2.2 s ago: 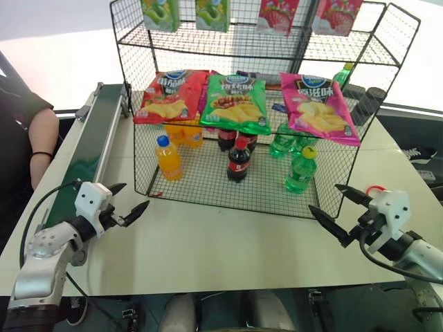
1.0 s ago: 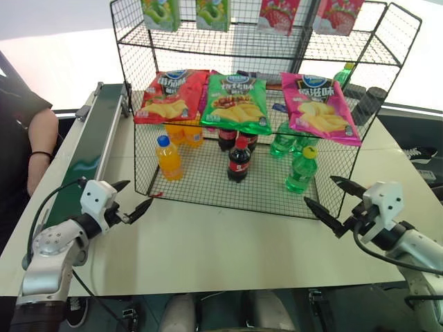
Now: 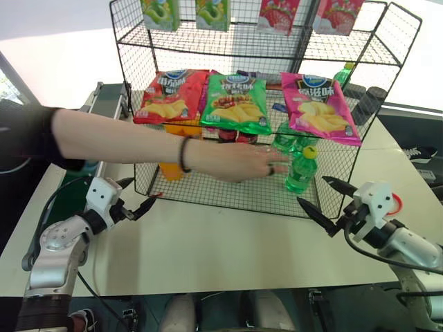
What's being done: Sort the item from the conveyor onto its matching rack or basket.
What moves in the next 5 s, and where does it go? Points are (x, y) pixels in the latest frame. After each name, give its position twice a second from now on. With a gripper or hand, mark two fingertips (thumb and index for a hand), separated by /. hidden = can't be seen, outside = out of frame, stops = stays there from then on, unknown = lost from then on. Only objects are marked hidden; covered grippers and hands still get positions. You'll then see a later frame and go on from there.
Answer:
green soda bottle with yellow cap: (301, 172) (297, 172) (176, 135) (23, 64) (80, 64) (97, 77) (92, 92) (86, 109) (75, 130) (61, 156) (53, 162)
left gripper: (135, 178)/(158, 196) (136, 178)/(159, 196) (136, 178)/(159, 196) (135, 179)/(158, 196) (95, 176)/(124, 183) (66, 178)/(98, 176) (60, 178)/(93, 174) (59, 177)/(91, 173) (58, 177)/(91, 173) (57, 175)/(87, 171) (54, 169)/(83, 164)
right gripper: (296, 196)/(322, 176) (296, 199)/(321, 179) (294, 199)/(319, 178) (293, 197)/(318, 177) (268, 199)/(288, 176) (233, 203)/(252, 178) (223, 207)/(242, 182) (220, 212)/(239, 187) (218, 207)/(236, 180) stops
human hand: (278, 150)/(292, 158) (303, 152)/(314, 147) (171, 100)/(183, 102) (6, 12)/(21, 14) (64, 44)/(75, 42) (80, 34)/(90, 43) outside outside outside outside outside

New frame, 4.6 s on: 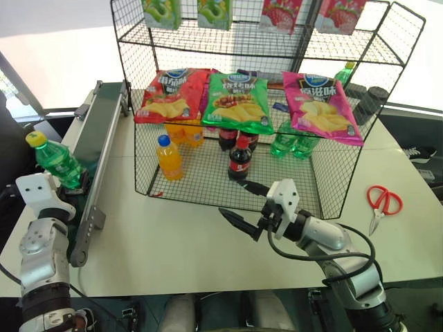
green soda bottle with yellow cap: (58, 162) (52, 162) (96, 171) (176, 183) (218, 189) (224, 194) (226, 194) (260, 183) (295, 173) (303, 168) (303, 168)
left gripper: (57, 174)/(87, 171) (54, 167)/(82, 162) (98, 170)/(124, 175) (181, 185)/(196, 201) (223, 194)/(230, 213) (228, 201)/(234, 220) (231, 197)/(238, 224) (216, 184)/(230, 209) (201, 172)/(221, 194) (209, 173)/(230, 196) (213, 174)/(233, 198)
right gripper: (218, 207)/(236, 181) (218, 208)/(235, 181) (219, 207)/(238, 179) (217, 204)/(236, 177) (216, 205)/(235, 177) (215, 208)/(233, 182) (216, 206)/(227, 185) (249, 190)/(268, 179) (282, 174)/(309, 172) (290, 167)/(317, 168) (291, 169)/(320, 169)

